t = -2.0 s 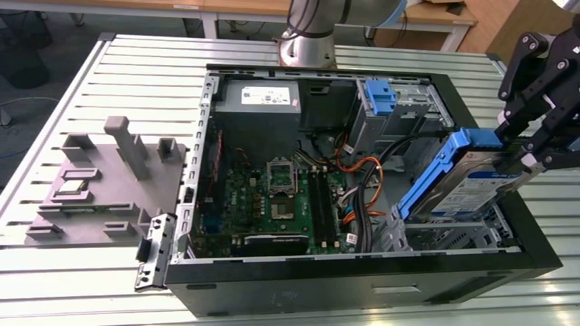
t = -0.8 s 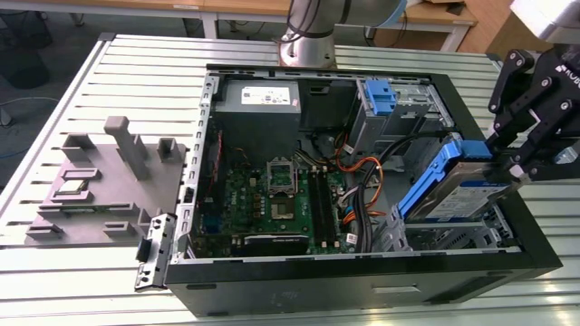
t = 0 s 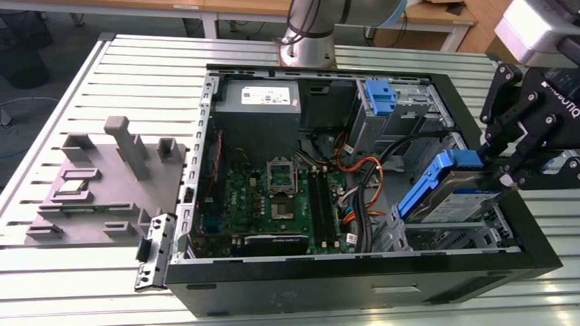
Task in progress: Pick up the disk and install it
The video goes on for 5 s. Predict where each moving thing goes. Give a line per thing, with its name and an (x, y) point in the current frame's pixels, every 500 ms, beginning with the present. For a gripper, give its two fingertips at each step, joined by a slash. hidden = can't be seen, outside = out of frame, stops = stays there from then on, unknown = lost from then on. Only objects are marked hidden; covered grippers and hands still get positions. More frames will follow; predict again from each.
hard disk in blue caddy: (448, 197) (447, 198) (445, 199) (440, 204) (437, 206) (436, 208) (435, 208) (426, 228) stops
gripper: (482, 162)/(493, 182) (481, 164)/(491, 183) (479, 166)/(489, 185) (475, 171)/(484, 190) (471, 176)/(480, 195) (470, 176)/(479, 195) (470, 176)/(479, 195) (469, 174)/(481, 198) (467, 175)/(478, 199) (462, 175)/(473, 199) (457, 173)/(468, 196)

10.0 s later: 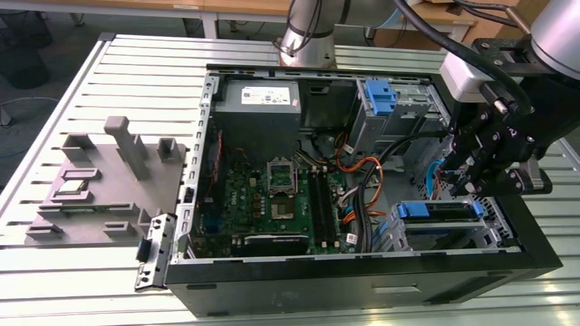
gripper: (454, 167)/(464, 190) (454, 167)/(464, 190) (456, 167)/(466, 190) (458, 167)/(468, 190) (457, 170)/(467, 192) (457, 171)/(467, 193) (456, 172)/(466, 194) (456, 172)/(466, 194) (457, 173)/(466, 194) (459, 179)/(463, 187) (460, 181)/(462, 185)

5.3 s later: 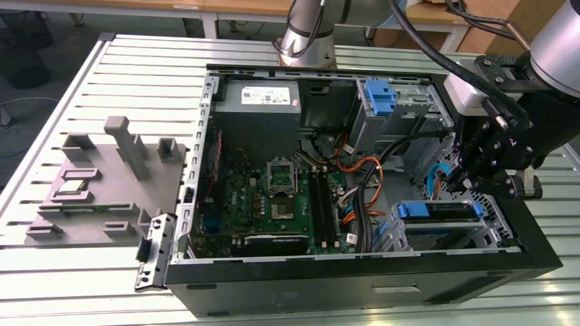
gripper: (460, 181)/(462, 185) (460, 181)/(462, 186) (461, 182)/(463, 186) (463, 183)/(465, 187) (461, 185)/(463, 190) (458, 189)/(460, 194) (457, 191)/(459, 195) (457, 194)/(459, 198) stops

